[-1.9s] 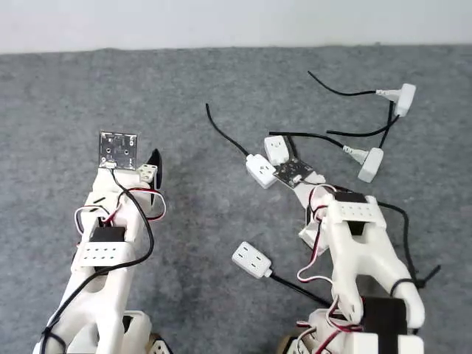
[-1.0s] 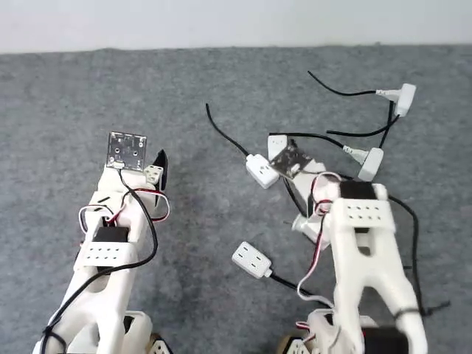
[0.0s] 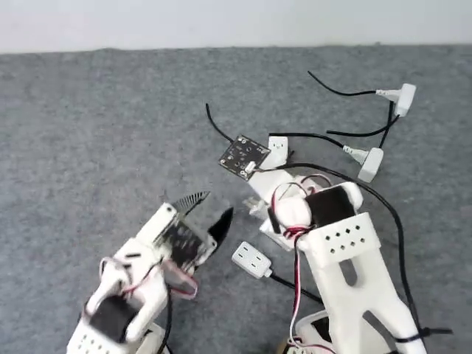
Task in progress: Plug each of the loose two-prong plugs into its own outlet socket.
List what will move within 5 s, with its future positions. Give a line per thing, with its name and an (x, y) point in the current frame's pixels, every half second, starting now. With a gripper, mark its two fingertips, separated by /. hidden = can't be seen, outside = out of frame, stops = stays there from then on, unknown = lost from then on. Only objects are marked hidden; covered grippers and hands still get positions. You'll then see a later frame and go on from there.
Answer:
white two-prong plug with black cord: (277, 224) (247, 243) (247, 244) (251, 248) (264, 240) (274, 237) (272, 248) (273, 252) (275, 249) (277, 244) (279, 239)
white two-prong plug with black cord: (278, 212) (272, 204) stops
left gripper: (210, 192)/(233, 207) (215, 198)/(238, 215) (124, 159)/(153, 158) (119, 163)/(149, 160) (138, 170)/(169, 168) (156, 177)/(188, 177) (172, 182)/(201, 190) (185, 189)/(213, 201) (189, 189)/(216, 202) (195, 191)/(221, 204) (201, 193)/(226, 207)
right gripper: (265, 221)/(272, 214) (255, 237)/(273, 222) (243, 242)/(261, 227) (237, 241)/(248, 233) (247, 232)/(255, 225) (254, 227)/(260, 221) (250, 239)/(256, 232) (251, 243)/(257, 235) (253, 240)/(259, 233) (256, 236)/(262, 229) (258, 232)/(264, 225)

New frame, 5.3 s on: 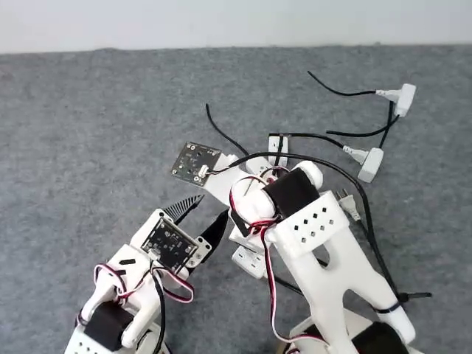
left gripper: (205, 195)/(229, 209) (208, 197)/(231, 211) (211, 200)/(233, 214) (183, 189)/(206, 198) (147, 174)/(173, 178) (111, 159)/(139, 157) (105, 155)/(133, 153) (108, 154)/(136, 153) (137, 164)/(164, 167) (171, 176)/(199, 184) (197, 188)/(223, 201)
right gripper: (260, 230)/(265, 223) (260, 227)/(265, 220) (260, 225)/(265, 217) (259, 231)/(264, 224) (259, 239)/(262, 232) (258, 248)/(259, 240) (258, 250)/(259, 243) (259, 248)/(260, 241) (260, 238)/(261, 230) (260, 226)/(261, 217) (261, 224)/(263, 211)

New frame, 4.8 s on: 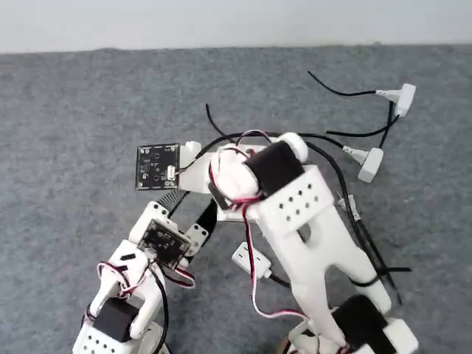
white two-prong plug with black cord: hidden (304, 285) (300, 283) (299, 282) (299, 282) (299, 282) (299, 282) (289, 263) (280, 243) (275, 234) (276, 240)
left gripper: (192, 184)/(219, 195) (204, 195)/(228, 211) (163, 171)/(189, 177) (155, 166)/(181, 170) (155, 166)/(181, 170) (155, 166)/(181, 170) (155, 166)/(181, 170) (168, 172)/(193, 178) (180, 178)/(206, 186) (192, 185)/(217, 195) (203, 191)/(225, 205)
right gripper: (260, 218)/(261, 209) (264, 233)/(265, 212) (273, 263)/(275, 243) (279, 280)/(284, 261) (282, 282)/(286, 266) (283, 281)/(287, 269) (285, 280)/(288, 272) (275, 260)/(279, 253) (265, 241)/(269, 233) (260, 229)/(263, 222) (260, 231)/(264, 224)

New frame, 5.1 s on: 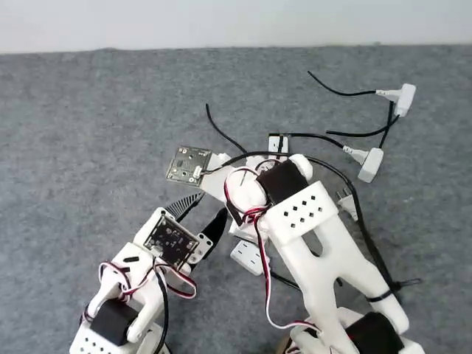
white two-prong plug with black cord: (276, 241) (277, 230) (272, 234) (271, 233) (276, 228) (286, 227) (296, 226) (300, 226) (282, 228) (266, 230) (262, 228)
left gripper: (205, 192)/(227, 206) (207, 192)/(230, 206) (198, 190)/(222, 202) (205, 199)/(227, 214) (212, 209)/(233, 225) (204, 202)/(226, 216) (195, 196)/(220, 207) (185, 188)/(212, 197) (172, 178)/(197, 185) (161, 171)/(185, 177) (160, 174)/(185, 181)
right gripper: (260, 232)/(264, 224) (261, 224)/(265, 217) (258, 226)/(262, 219) (259, 230)/(261, 223) (262, 232)/(264, 224) (269, 229)/(271, 221) (276, 226)/(278, 218) (280, 226)/(282, 218) (268, 237)/(271, 230) (259, 246)/(261, 239) (255, 245)/(257, 237)

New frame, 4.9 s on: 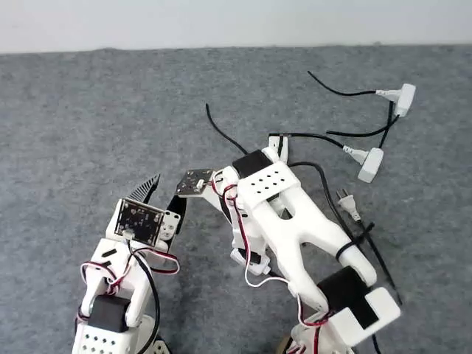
left gripper: (160, 174)/(185, 181) (160, 173)/(185, 181) (159, 174)/(186, 182) (149, 171)/(176, 177) (134, 166)/(161, 167) (108, 163)/(136, 160) (68, 165)/(96, 155) (54, 164)/(82, 153) stops

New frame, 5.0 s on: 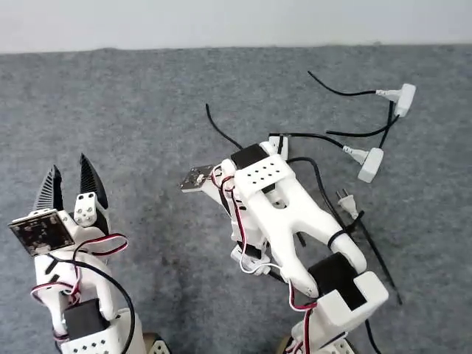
left gripper: (54, 164)/(82, 153) (51, 161)/(79, 148) (51, 161)/(79, 148) (50, 160)/(78, 148) (52, 160)/(80, 148) (57, 158)/(86, 147) (59, 157)/(88, 147) (61, 157)/(91, 147) (64, 157)/(94, 148) (67, 159)/(95, 149) (79, 156)/(108, 150)
right gripper: (253, 245)/(255, 237) (251, 246)/(254, 238) (253, 246)/(255, 238) (254, 246)/(256, 239) (253, 248)/(255, 241) (247, 256)/(250, 246) (244, 259)/(250, 246) (241, 259)/(250, 245) (239, 258)/(249, 243) (242, 255)/(252, 240) (341, 167)/(353, 153)

